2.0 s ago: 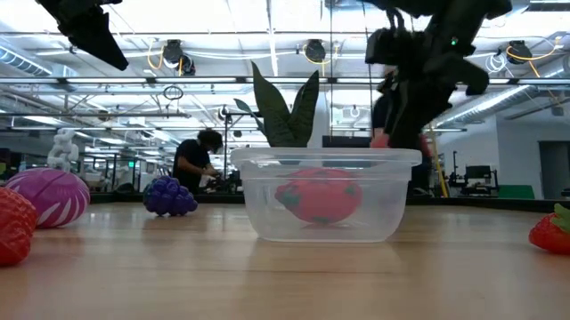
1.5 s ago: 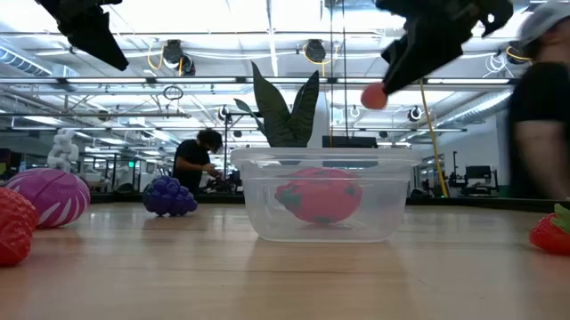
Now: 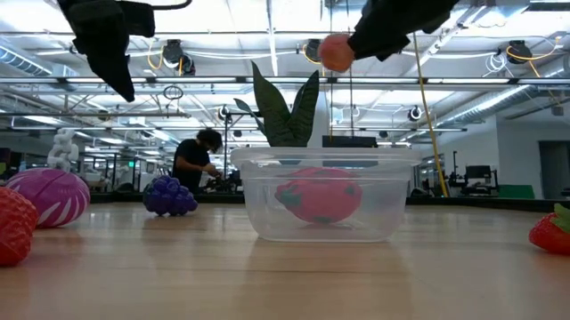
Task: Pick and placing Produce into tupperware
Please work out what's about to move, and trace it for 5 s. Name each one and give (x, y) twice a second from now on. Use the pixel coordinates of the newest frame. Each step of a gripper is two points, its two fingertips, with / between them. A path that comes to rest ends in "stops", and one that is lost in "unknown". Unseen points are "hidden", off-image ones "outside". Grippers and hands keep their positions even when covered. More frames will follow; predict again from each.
toy peach: (337, 52) (335, 87) (336, 116) (338, 135) (340, 135) (360, 127) (358, 157) (358, 158) (370, 208) (350, 212) (350, 212)
robot's left gripper: (133, 101)/(133, 95) (138, 98)/(135, 91) (138, 98)/(135, 91) (139, 97)/(136, 91) (139, 97)/(137, 91) (140, 97)/(137, 91) (140, 97)/(138, 91) (141, 97)/(139, 91) (141, 97)/(139, 91) (141, 97)/(139, 92) (138, 91)/(133, 83)
robot's right gripper: (351, 47)/(344, 56) (319, 70)/(317, 79) (352, 111)/(349, 117) (351, 132)/(348, 138) (341, 123)/(336, 132) (374, 116)/(367, 129) (371, 145)/(363, 156) (368, 144)/(359, 156) (374, 143)/(362, 161) (344, 114)/(332, 137) (286, 28)/(271, 57)

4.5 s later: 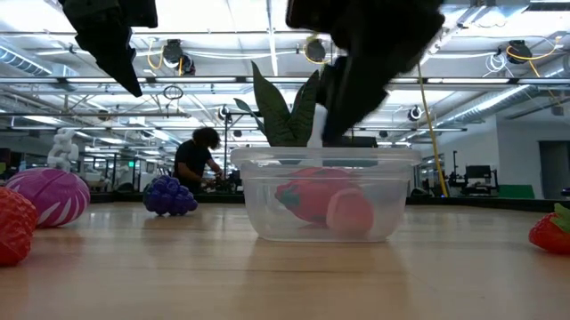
purple toy grapes: (169, 196) (169, 196) (169, 196) (169, 196) (169, 196) (169, 196) (169, 196) (171, 196) (176, 196) stops
robot's left gripper: (141, 97)/(139, 92) (138, 91)/(133, 83) (152, 99)/(143, 92) (179, 146)/(173, 148) (184, 150)/(183, 145) (174, 174)/(175, 170) (167, 194)/(167, 195) (165, 209)/(164, 214) (166, 208)/(165, 212) (166, 209)/(165, 212) (175, 205)/(172, 212)
robot's right gripper: (344, 114)/(332, 137) (286, 28)/(271, 57) outside outside outside outside outside outside stops

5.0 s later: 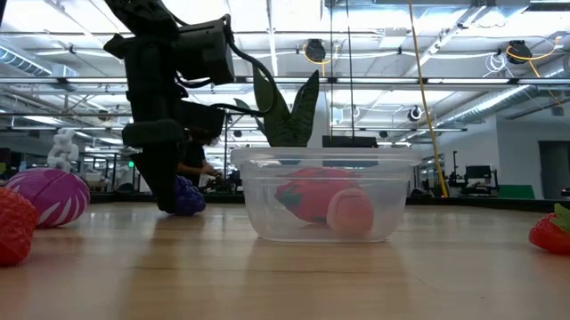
purple toy grapes: (181, 196) (180, 196) (179, 197) (178, 197) (179, 197) (180, 197) (181, 196) (193, 122) (206, 47) hidden (277, 2)
robot's left gripper: (175, 205)/(172, 212) (186, 204)/(181, 210) (186, 204)/(180, 210) (186, 204)/(180, 210) (185, 205)/(179, 210) (183, 205)/(178, 210) (183, 205)/(179, 209) (189, 166)/(186, 162) (220, 71)/(205, 38) outside (283, 2)/outside

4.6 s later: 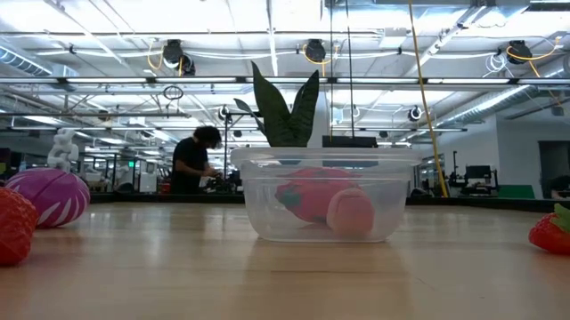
toy peach: (350, 212) (350, 212) (350, 212) (350, 212) (350, 212) (364, 212) (370, 212) (370, 212) stops
purple toy grapes: hidden (277, 2) (289, 53) (301, 105) (306, 142) (303, 166) (301, 171) (301, 172) (296, 189) (294, 195) (294, 195)
robot's left gripper: outside (286, 16)/outside (303, 92)/(304, 79) (302, 135)/(305, 130) (301, 154)/(305, 151) (305, 175)/(309, 176) (302, 176)/(306, 177) (302, 176)/(306, 176) (302, 176)/(307, 176) (302, 141)/(309, 136) (205, 55)/(200, 37)

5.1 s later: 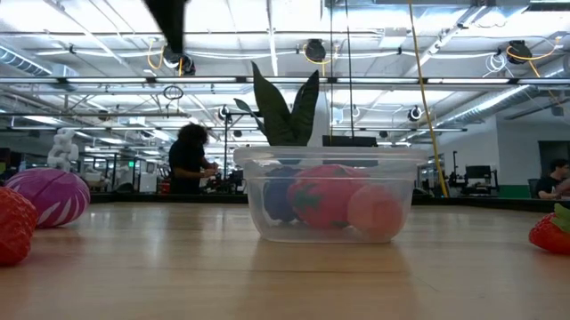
robot's left gripper: (180, 53)/(172, 38) (83, 106)/(60, 101) (59, 110)/(34, 101) (61, 125)/(41, 128) (62, 128)/(42, 133) (60, 132)/(42, 142) (46, 158)/(24, 171) (51, 185)/(31, 203) (47, 191)/(26, 209) (44, 204)/(23, 225) (64, 206)/(51, 221)

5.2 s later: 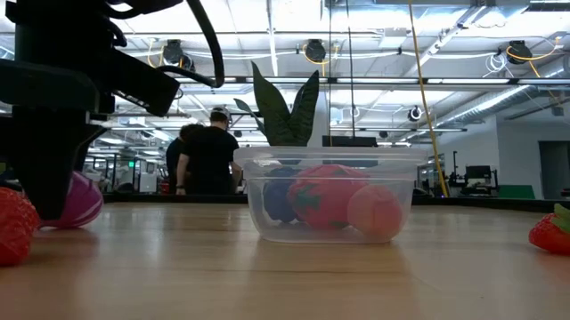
purple toy cabbage with white stripes: (61, 198) (87, 161) (112, 124) (227, 74) (295, 97) (322, 133) (331, 141) (331, 147) (333, 151) (335, 150) (330, 151)
robot's left gripper: (66, 206)/(52, 222) (74, 200)/(63, 214) (111, 145)/(113, 135) (239, 66)/(249, 38) (294, 116)/(304, 107) (312, 152)/(324, 150) (324, 149)/(339, 144) (327, 168)/(341, 166) (327, 165)/(342, 165) (331, 164)/(347, 163) (325, 167)/(340, 165)

